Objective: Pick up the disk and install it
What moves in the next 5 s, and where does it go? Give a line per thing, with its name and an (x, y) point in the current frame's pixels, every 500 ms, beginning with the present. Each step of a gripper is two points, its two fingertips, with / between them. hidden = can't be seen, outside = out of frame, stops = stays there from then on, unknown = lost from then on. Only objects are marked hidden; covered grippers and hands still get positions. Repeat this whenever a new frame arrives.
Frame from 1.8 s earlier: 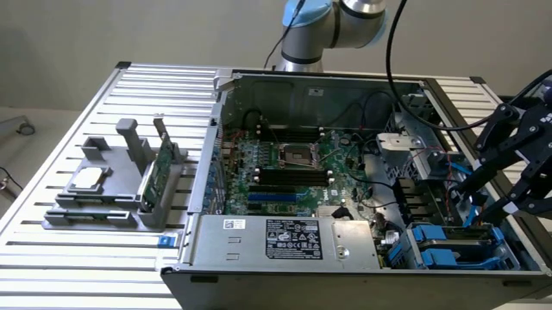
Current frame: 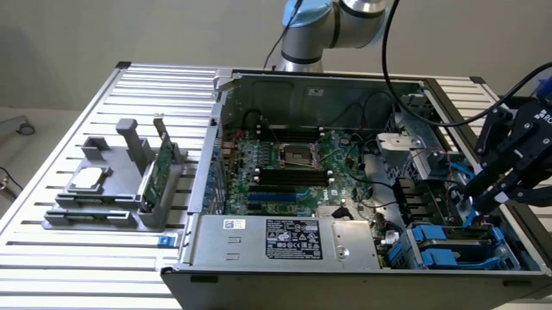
gripper: (480, 209)/(470, 195) (478, 206)/(472, 198) (478, 205)/(474, 199) (474, 204)/(471, 200) (468, 206)/(465, 201) (465, 208)/(462, 204) (462, 214)/(459, 210) (460, 220)/(457, 216) (457, 223)/(454, 219) stops

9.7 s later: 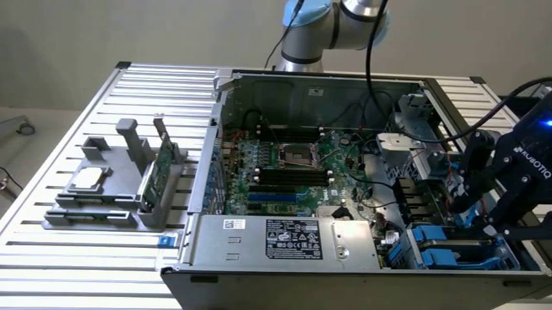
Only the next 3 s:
gripper: (470, 234)/(457, 213) (470, 234)/(452, 206) (454, 233)/(437, 205) (445, 232)/(429, 203) (442, 228)/(431, 207) (436, 217)/(436, 217) (436, 217)/(436, 217)

